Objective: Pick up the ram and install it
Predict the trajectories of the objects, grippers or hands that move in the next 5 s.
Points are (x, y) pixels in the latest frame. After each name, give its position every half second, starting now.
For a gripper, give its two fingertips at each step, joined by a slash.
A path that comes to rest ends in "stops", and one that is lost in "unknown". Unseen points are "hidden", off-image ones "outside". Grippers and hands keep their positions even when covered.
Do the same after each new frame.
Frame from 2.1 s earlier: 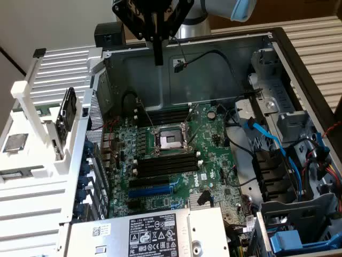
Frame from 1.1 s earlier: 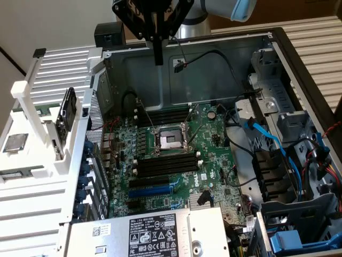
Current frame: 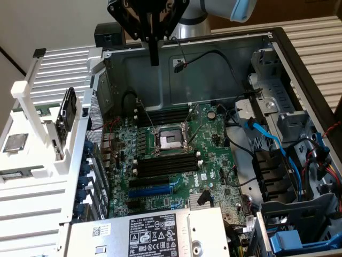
black robot gripper: (153, 65)/(157, 65) (149, 66)/(153, 65) (141, 67)/(146, 66) (128, 68)/(132, 68) (114, 70)/(118, 69) (100, 70)/(105, 70) (88, 70)/(92, 70) (75, 70)/(79, 70) (62, 70)/(66, 70) (51, 70)/(55, 69) (42, 68)/(46, 68)

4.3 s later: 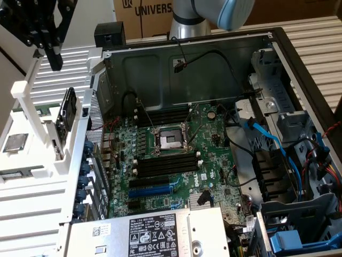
black robot gripper: (55, 70)/(59, 70) (45, 69)/(50, 68) (36, 67)/(41, 67) (27, 66)/(32, 65) outside outside outside outside outside outside outside

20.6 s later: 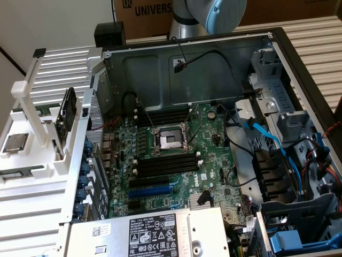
black robot gripper: outside outside outside outside outside outside (0, 148)/(2, 145) (1, 151)/(3, 147) (3, 155)/(4, 151) (4, 158)/(6, 155) (6, 162)/(8, 158)

